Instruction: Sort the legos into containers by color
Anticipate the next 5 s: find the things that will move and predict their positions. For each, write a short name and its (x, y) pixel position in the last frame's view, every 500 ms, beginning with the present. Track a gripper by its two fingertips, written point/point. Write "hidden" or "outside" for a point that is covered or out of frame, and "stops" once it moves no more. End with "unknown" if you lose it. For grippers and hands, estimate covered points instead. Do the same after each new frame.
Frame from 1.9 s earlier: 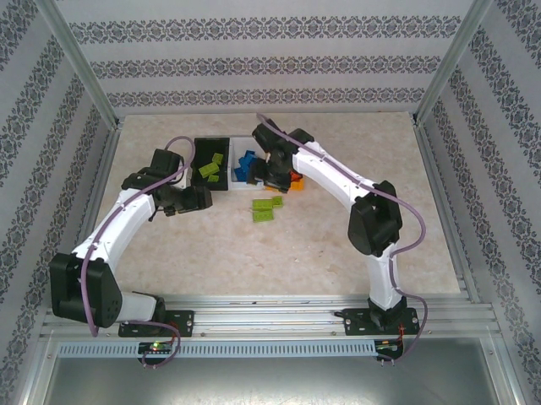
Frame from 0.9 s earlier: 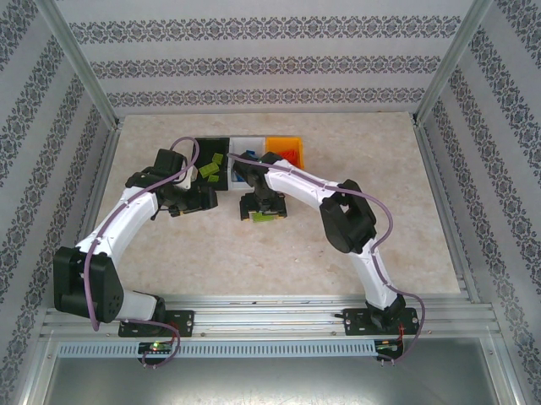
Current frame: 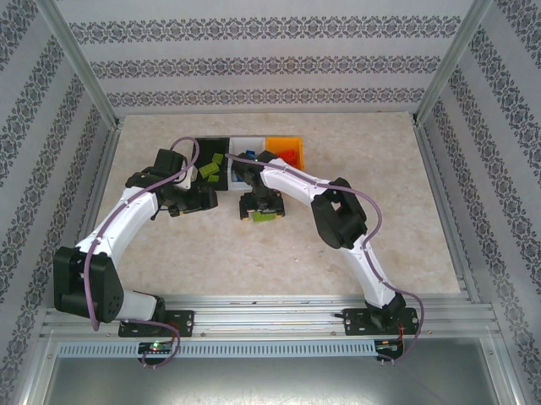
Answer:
long green lego brick: (264, 215) (258, 208) (252, 201) (241, 189) (219, 161) stops
robot's left gripper: (191, 208)/(214, 204) (191, 208)/(213, 204) (191, 209)/(213, 204) (175, 206)/(201, 203) (169, 204)/(197, 201) (171, 205)/(199, 202) (174, 206)/(201, 204) (179, 207)/(206, 204) (190, 209)/(216, 205) stops
robot's right gripper: (251, 218)/(275, 217) (254, 219)/(275, 218) (258, 218)/(275, 217) (232, 185)/(246, 192) (208, 153)/(220, 164) (216, 141)/(230, 156) (216, 143)/(230, 159) (227, 147)/(243, 162) (266, 180)/(288, 189) (263, 202)/(287, 206) (274, 202)/(293, 205)

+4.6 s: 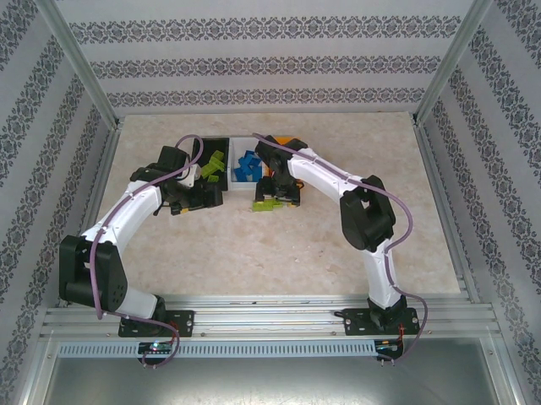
small green lego brick: (277, 201) (277, 201) (277, 201) (281, 203) (284, 204) (287, 206) (247, 179) (214, 159) (216, 168) (217, 171) hidden
robot's left gripper: (193, 207)/(219, 202) (192, 208)/(219, 202) (192, 208)/(219, 202) (192, 208)/(219, 202) (192, 207)/(219, 202) (191, 208)/(218, 202) (190, 208)/(217, 202) (180, 203)/(209, 199) (179, 203)/(208, 199) (186, 201)/(215, 198) (216, 204)/(244, 204)
robot's right gripper: (264, 202)/(288, 205) (275, 198)/(293, 201) (272, 196)/(288, 199) (280, 209)/(294, 210) (281, 209)/(295, 210) (284, 208)/(293, 209) (242, 169)/(249, 175) (201, 145)/(212, 160) (201, 139)/(212, 155) (214, 147)/(229, 162) (280, 168)/(298, 182)

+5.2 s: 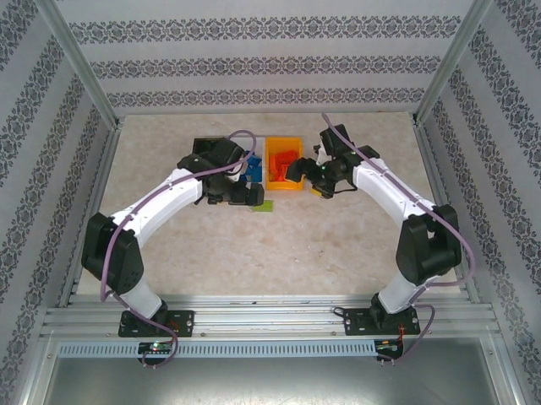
long green lego brick: (263, 205) hidden hidden (261, 206) (258, 207) (245, 205) (225, 183) (216, 153) (214, 145) (210, 144) (208, 149)
robot's left gripper: (228, 200)/(257, 200) (235, 214)/(264, 215) (247, 205)/(275, 208) (249, 206)/(274, 210) (252, 207)/(269, 209) (245, 210)/(263, 210) (219, 197)/(229, 184) (212, 152)/(216, 136) (215, 146)/(220, 130) (207, 152)/(213, 136) (201, 157)/(211, 131)
robot's right gripper: (289, 179)/(310, 191) (296, 193)/(320, 202) (302, 195)/(328, 202) (307, 197)/(332, 206) (309, 199)/(334, 207) (307, 203)/(331, 214) (305, 203)/(328, 216) (308, 203)/(331, 217) (307, 196)/(329, 211) stops

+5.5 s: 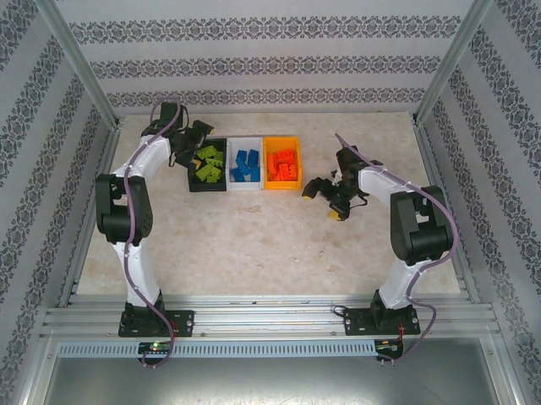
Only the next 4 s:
robot's left gripper: (199, 161)/(210, 135) (191, 166)/(205, 140) (184, 168)/(204, 146) (173, 168)/(201, 156) (174, 178)/(204, 173) (156, 183)/(186, 175) (148, 185)/(178, 180) (154, 195)/(183, 192) (153, 190)/(183, 187)
robot's right gripper: (306, 199)/(328, 215) (308, 203)/(331, 218) (316, 180)/(342, 188) (321, 170)/(349, 163) (354, 170)/(384, 171) (352, 182)/(381, 184) stops

